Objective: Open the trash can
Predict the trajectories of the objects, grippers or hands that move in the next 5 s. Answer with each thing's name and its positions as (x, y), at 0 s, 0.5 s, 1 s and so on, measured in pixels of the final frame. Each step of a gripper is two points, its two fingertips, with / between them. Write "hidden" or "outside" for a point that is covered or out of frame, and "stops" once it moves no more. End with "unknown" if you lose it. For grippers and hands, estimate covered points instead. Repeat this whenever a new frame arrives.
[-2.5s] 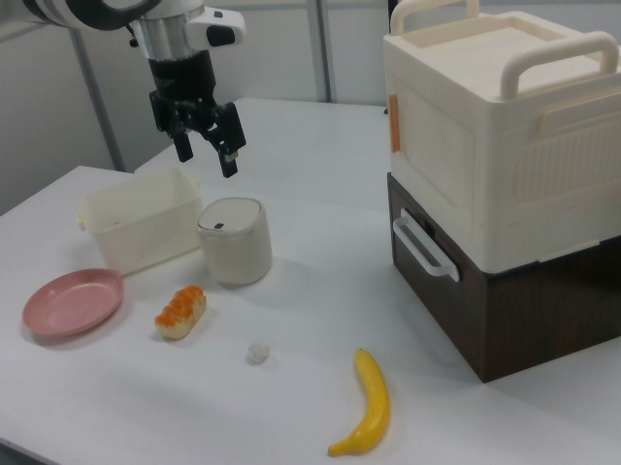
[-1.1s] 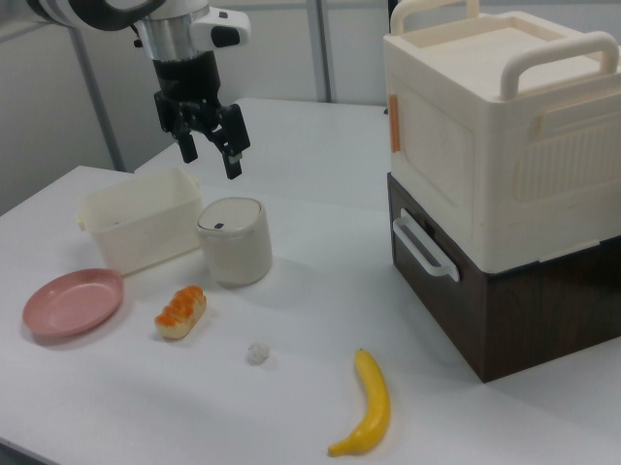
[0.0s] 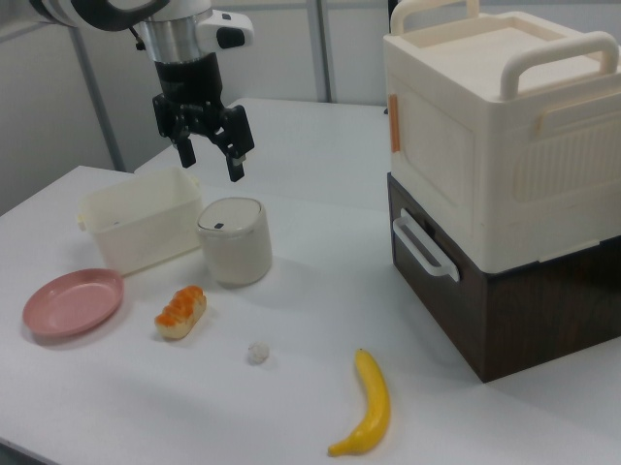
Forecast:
gripper: (236, 177)/(193, 165) (241, 185)/(201, 172) (247, 174)/(211, 159) (237, 171)/(209, 158) (224, 168)/(224, 168) (228, 173)/(228, 173) (220, 169)/(220, 169) (214, 179)/(214, 179) (219, 193)/(219, 193) (215, 219)/(214, 219) (214, 221)/(214, 221)

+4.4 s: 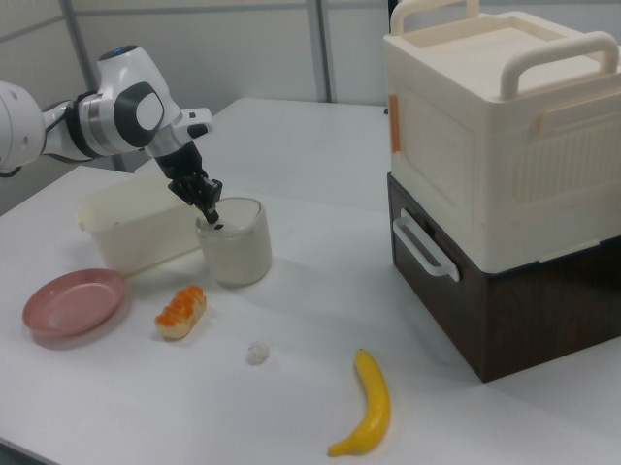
gripper: (215, 219)/(214, 219) (214, 221)/(214, 221) (218, 222)/(217, 222) (221, 203)/(220, 203) (219, 183)/(218, 182) (222, 211)/(222, 211) (228, 222)/(228, 222) (232, 225)/(231, 225) stops

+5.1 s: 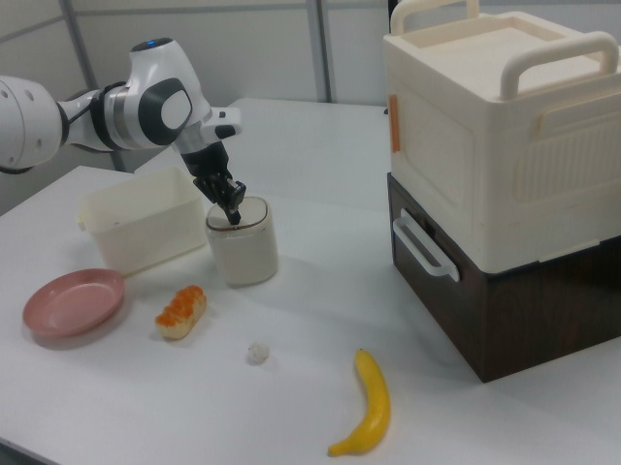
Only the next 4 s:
small white trash can: (243, 240) (242, 235) (241, 229) stops
gripper: (236, 220)/(236, 220) (238, 200)/(238, 200) (237, 165)/(237, 165) (224, 161)/(224, 161) (227, 170)/(227, 170) (237, 177)/(217, 169) (241, 173)/(204, 158) (240, 159)/(204, 143) (230, 157)/(199, 139)

